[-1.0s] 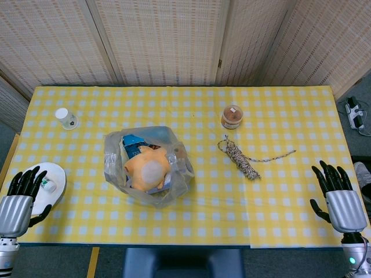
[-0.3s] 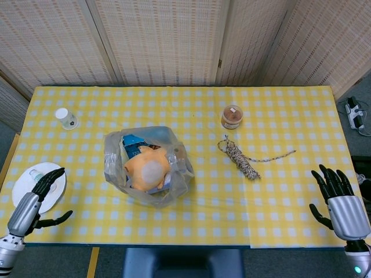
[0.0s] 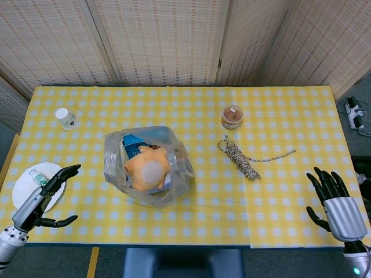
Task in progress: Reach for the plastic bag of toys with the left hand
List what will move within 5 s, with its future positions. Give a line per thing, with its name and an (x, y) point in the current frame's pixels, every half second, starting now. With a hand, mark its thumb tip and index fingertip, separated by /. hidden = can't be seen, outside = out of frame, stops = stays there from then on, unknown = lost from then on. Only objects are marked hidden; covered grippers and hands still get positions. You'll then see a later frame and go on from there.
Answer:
translucent plastic bag of toys: (149, 166) (149, 166) (149, 166) (149, 166) (149, 166) (150, 166) (153, 167) stops
left robot hand: (78, 216)/(78, 171) (98, 205)/(105, 156) (105, 202)/(115, 155) (109, 199)/(119, 156) (115, 198)/(128, 162) (129, 199)/(146, 166) (145, 203)/(166, 168) (157, 208)/(182, 173) (165, 214)/(194, 182) (170, 215)/(192, 196) (167, 186)/(171, 182)
right robot hand: (307, 207)/(307, 173) (308, 209)/(307, 175) (311, 210)/(310, 175) (312, 209)/(312, 174) (314, 209)/(314, 174) (315, 209)/(315, 174) (316, 209)/(316, 175) (318, 210)/(319, 175) (318, 210)/(320, 175) (319, 210)/(321, 175) (317, 212)/(318, 178)

